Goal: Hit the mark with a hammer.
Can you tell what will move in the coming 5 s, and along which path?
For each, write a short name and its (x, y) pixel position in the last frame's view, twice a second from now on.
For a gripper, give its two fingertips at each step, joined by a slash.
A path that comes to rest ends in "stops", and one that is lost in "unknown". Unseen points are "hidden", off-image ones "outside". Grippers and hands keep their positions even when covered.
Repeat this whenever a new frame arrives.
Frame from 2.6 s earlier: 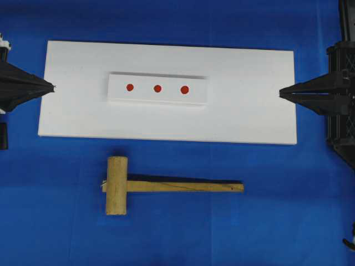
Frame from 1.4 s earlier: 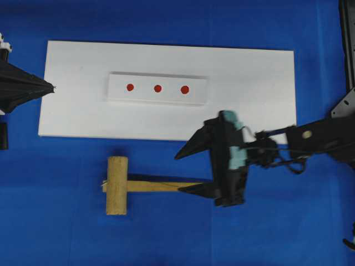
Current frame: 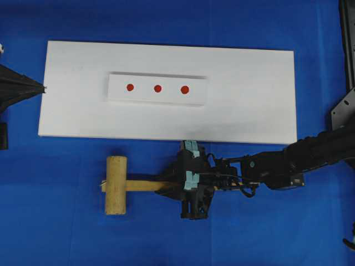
wooden mallet: (172, 186) (180, 186) (187, 171) (187, 128) (182, 91) (175, 85) (173, 82) stops
left gripper: (45, 87)/(45, 92) (46, 88)/(46, 93) (47, 88)/(47, 93) (50, 89)/(50, 94) (53, 90)/(53, 95) (53, 90)/(53, 95) (55, 87)/(55, 95) (67, 71)/(66, 93) (89, 63)/(90, 93) (114, 64)/(115, 91) (116, 68)/(116, 87)
right gripper: (155, 178)/(155, 192) (161, 181)/(162, 194) (166, 166)/(168, 180) (164, 122)/(164, 135) (160, 84)/(161, 98) (154, 77)/(156, 92) (151, 75)/(155, 91) stops

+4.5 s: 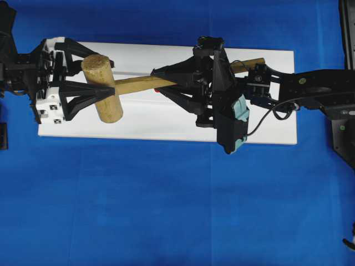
wooden mallet: (173, 80) (173, 81) (172, 84) (170, 87) (169, 90) (169, 95) (168, 96) (168, 96) (168, 97) (185, 98) (198, 97)
left gripper: (114, 64)/(115, 91) (116, 68)/(116, 87) (116, 70)/(116, 92) (116, 73)/(116, 97) (116, 76)/(116, 102) (116, 81)/(116, 107) (116, 82)/(115, 108) (115, 84)/(115, 110) (115, 80)/(113, 115) (96, 75)/(94, 112) (52, 76)/(50, 113)
right gripper: (151, 73)/(155, 89) (151, 74)/(155, 90) (156, 76)/(160, 99) (160, 79)/(165, 108) (164, 82)/(168, 115) (162, 85)/(165, 116) (160, 89)/(161, 109) (158, 92)/(158, 103) (158, 92)/(159, 102) (175, 94)/(175, 103) (188, 92)/(187, 102)

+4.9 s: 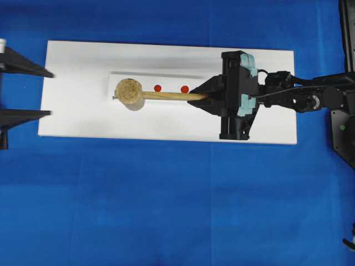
wooden mallet: (198, 97) (196, 95) (191, 82) (187, 83) (190, 87) (211, 79) (218, 83) (220, 89) (239, 86) (245, 85) (241, 92)
left gripper: (54, 76)/(52, 113) (41, 78)/(39, 114) (41, 78)/(39, 114) (41, 76)/(39, 113) stops
right gripper: (188, 93)/(187, 102) (187, 91)/(186, 100) (182, 77)/(180, 87) (180, 78)/(177, 87) (186, 83)/(183, 92) (205, 75)/(201, 84) (211, 79)/(207, 88) (215, 86)/(211, 95) (232, 82)/(227, 91) (238, 81)/(233, 90) (234, 89)/(230, 98)

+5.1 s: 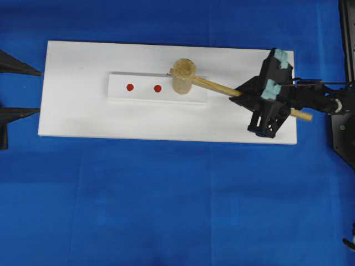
wooden mallet: (240, 93) (244, 86) (211, 87) (177, 88) (172, 88) (172, 89) (171, 89) (170, 91) (168, 90) (164, 91) (161, 94)
left gripper: (42, 74)/(41, 110) (42, 74)/(41, 110) (42, 71)/(42, 106) (43, 68)/(43, 103) (52, 66)/(53, 101) (74, 62)/(77, 97) (111, 60)/(115, 95) (116, 57)/(120, 90) (118, 63)/(121, 86) (114, 63)/(116, 86) (110, 70)/(113, 88)
right gripper: (234, 90)/(229, 99) (236, 83)/(231, 93) (204, 84)/(199, 94) (171, 85)/(167, 95) (167, 85)/(163, 95) (167, 85)/(163, 95) (166, 86)/(162, 96) (165, 88)/(160, 99) (164, 86)/(159, 98) (160, 81)/(155, 105) (157, 79)/(153, 109)

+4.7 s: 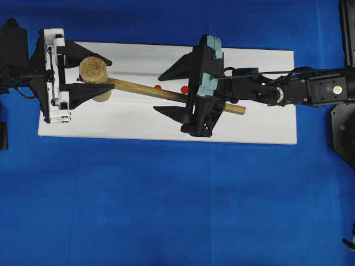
wooden mallet: (162, 92) (161, 95) (160, 98) (159, 102) (159, 105) (159, 106) (159, 107) (165, 119) (174, 138) (183, 158) (181, 175)
left gripper: (112, 63)/(115, 86) (109, 74)/(112, 89) (106, 85)/(109, 91) (105, 92)/(107, 93) (105, 94)/(107, 95) (105, 94)/(108, 96) (105, 94)/(108, 95) (99, 88)/(103, 94) (89, 80)/(93, 93) (80, 73)/(83, 92) (76, 67)/(80, 89)
right gripper: (158, 79)/(153, 108) (156, 80)/(152, 110) (154, 80)/(151, 112) (152, 85)/(150, 113) (149, 95)/(149, 112) (148, 99)/(149, 112) (148, 100)/(149, 113) (154, 113)/(155, 125) (164, 132)/(165, 145) (174, 151)/(175, 164) (172, 168)/(172, 181)

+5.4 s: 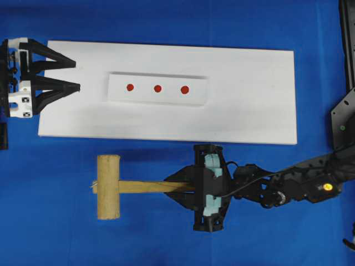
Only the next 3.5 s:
left gripper: (76, 64)/(80, 87) (76, 63)/(80, 86) (76, 63)/(80, 85) (75, 62)/(80, 85) (71, 61)/(75, 85) (63, 60)/(67, 84) (57, 60)/(60, 84) (53, 58)/(56, 87)
right gripper: (164, 180)/(164, 193) (165, 184)/(165, 196) (165, 182)/(165, 194) (167, 177)/(167, 201) (167, 167)/(167, 198) (167, 153)/(167, 186) (185, 92)/(180, 122) (218, 67)/(213, 98)

